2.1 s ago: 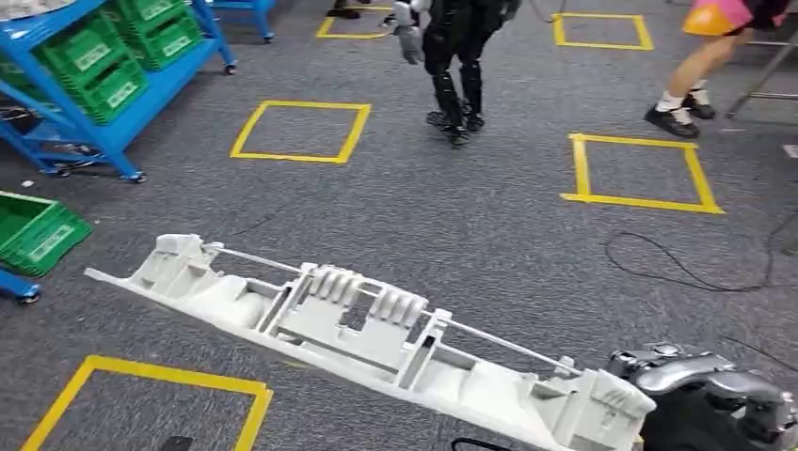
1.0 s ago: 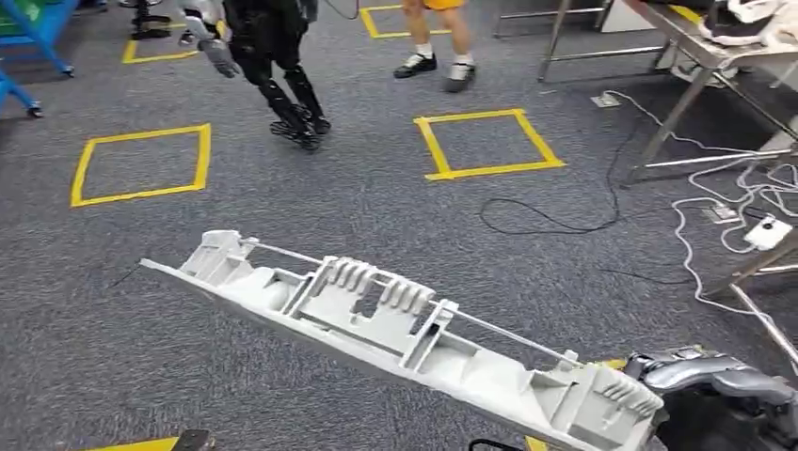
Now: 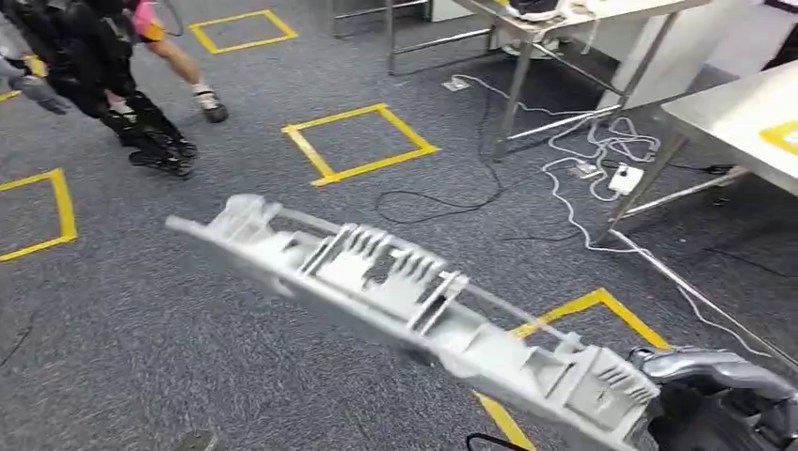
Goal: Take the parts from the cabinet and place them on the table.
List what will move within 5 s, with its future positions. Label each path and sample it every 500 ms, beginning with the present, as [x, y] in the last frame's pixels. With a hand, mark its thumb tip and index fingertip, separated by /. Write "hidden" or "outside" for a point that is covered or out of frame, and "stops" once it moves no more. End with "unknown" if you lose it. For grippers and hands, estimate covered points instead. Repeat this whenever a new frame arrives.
gray plastic hubcap: [407, 321] [378, 353] [365, 366] [367, 370] [363, 370] [368, 365] [374, 361] [379, 356] [378, 357] [381, 355] [387, 352]
right robot hand: [594, 430]/[586, 385] [592, 439]/[578, 396] [590, 442]/[574, 401] [591, 445]/[575, 405] [589, 445]/[572, 404] [591, 443]/[575, 402] [594, 441]/[578, 399] [596, 439]/[581, 397] stops

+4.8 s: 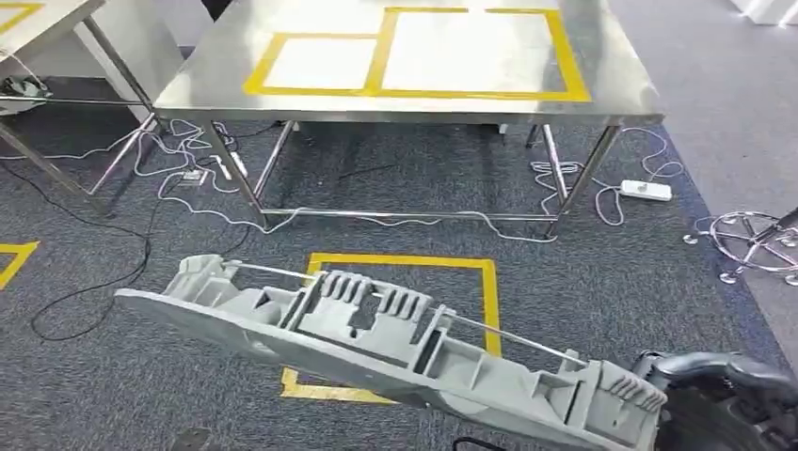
gray plastic hubcap: [388, 351] [385, 354] [387, 352] [389, 350] [388, 354] [389, 357] [401, 351] [409, 341] [413, 341] stops
right robot hand: [598, 437]/[585, 396] [597, 436]/[583, 395] [599, 436]/[585, 395] [601, 436]/[587, 395] [599, 437]/[585, 396] [600, 438]/[585, 396] [613, 435]/[599, 392] [620, 429]/[608, 385] stops

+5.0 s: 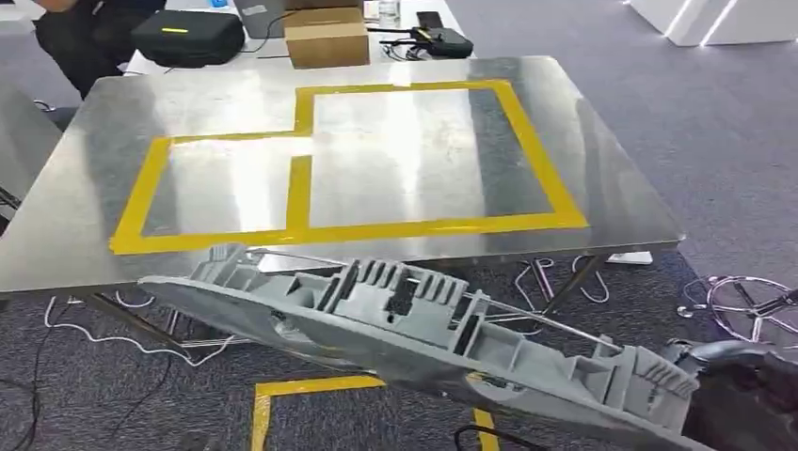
gray plastic hubcap: [418, 343] [439, 333] [445, 338] [466, 339] [545, 327] [727, 278] [782, 230] [700, 202] [555, 192] [439, 206] [406, 221]
right robot hand: [625, 426]/[612, 381] [630, 420]/[618, 373] [635, 424]/[626, 376] [645, 421]/[635, 373] [673, 410]/[662, 363] outside outside outside [545, 236]/[503, 222] [444, 250]/[400, 236] [419, 268]/[371, 253]

